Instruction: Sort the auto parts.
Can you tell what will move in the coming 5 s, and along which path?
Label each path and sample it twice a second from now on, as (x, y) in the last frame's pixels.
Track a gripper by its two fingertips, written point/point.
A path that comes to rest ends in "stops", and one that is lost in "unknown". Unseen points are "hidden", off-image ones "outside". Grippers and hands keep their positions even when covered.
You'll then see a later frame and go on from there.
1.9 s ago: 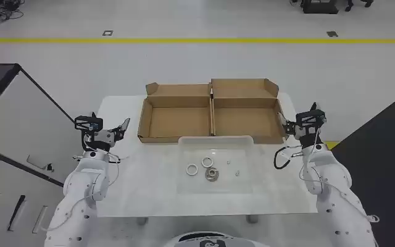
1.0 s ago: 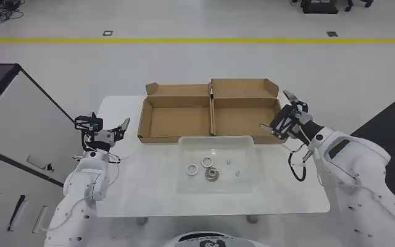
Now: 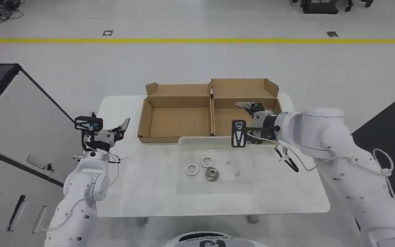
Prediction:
robot's right gripper: (240, 143)/(241, 100) (239, 158)/(231, 118) (245, 169)/(235, 130) (241, 173)/(233, 136) (239, 174)/(233, 142) (240, 173)/(237, 152) (240, 177)/(237, 159) (240, 179)/(237, 162) (239, 177)/(237, 160) (239, 177)/(237, 163) (237, 169)/(237, 168)

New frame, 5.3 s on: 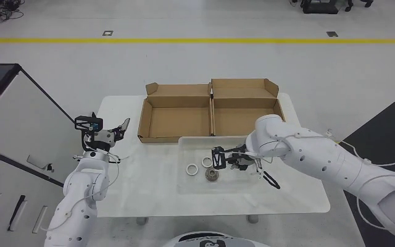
silver hex bolt: (232, 167) (233, 155) (234, 143) (227, 133) (218, 125) (209, 116) (209, 116) (209, 116) (211, 115) (228, 124) (245, 132)
robot's right gripper: (233, 164)/(233, 164) (233, 154)/(233, 154) (235, 140)/(235, 140) (221, 136)/(221, 136) (210, 120)/(210, 120) (210, 113)/(210, 113) (210, 113)/(210, 112) (210, 113)/(210, 112) (212, 112)/(212, 112) (231, 119)/(231, 118) (244, 126)/(243, 125)

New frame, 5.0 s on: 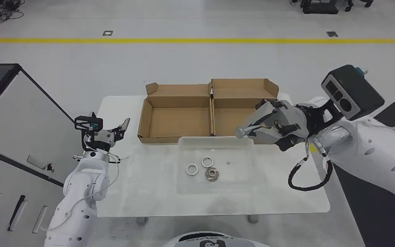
silver hex bolt: (245, 132) (246, 133) (247, 134) (249, 136) (277, 136) (288, 137) (250, 147) (281, 150) (290, 145) (284, 127) (278, 109)
robot's right gripper: (244, 126)/(243, 125) (244, 126)/(243, 125) (268, 123)/(268, 122) (246, 129)/(246, 129) (255, 131)/(254, 130) (284, 130)/(284, 129) (237, 142)/(236, 142) (280, 143)/(279, 142) (283, 143)/(283, 142) (283, 143)/(283, 142) (265, 117)/(265, 117)

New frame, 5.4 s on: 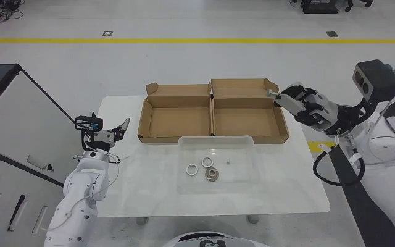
silver hex bolt: (273, 94) (270, 67) (249, 84) (253, 101) (258, 107) (259, 112) (260, 117) (262, 121) (263, 122) (263, 125) (263, 125)
robot's right gripper: (273, 94)/(273, 93) (271, 67)/(271, 67) (246, 83)/(246, 83) (256, 103)/(256, 103) (259, 101)/(259, 101) (259, 106)/(259, 106) (262, 116)/(263, 115) (264, 120)/(264, 120) (265, 120)/(265, 120) (265, 123)/(265, 123) (262, 129)/(265, 120)

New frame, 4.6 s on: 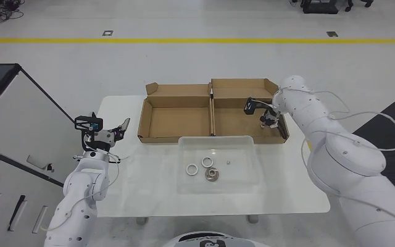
robot's right gripper: (265, 124)/(265, 123) (261, 129)/(265, 119) (256, 120)/(266, 95) (251, 109)/(258, 82) (247, 107)/(254, 79) (247, 107)/(251, 77) (244, 110)/(241, 78) (241, 125)/(236, 89) (234, 141)/(233, 105) (231, 152)/(231, 117) (228, 158)/(231, 123)

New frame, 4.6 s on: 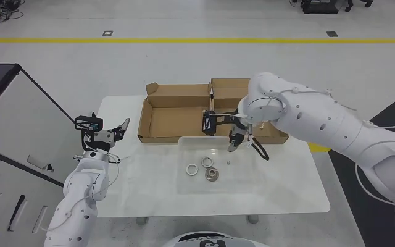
robot's right gripper: (231, 154)/(232, 118) (228, 158)/(232, 124) (224, 157)/(228, 129) (223, 165)/(227, 135) (222, 168)/(227, 134) (223, 177)/(229, 142) (224, 176)/(231, 148) (225, 171)/(230, 156) (225, 169)/(230, 155) (227, 166)/(230, 157) (229, 162)/(229, 161)

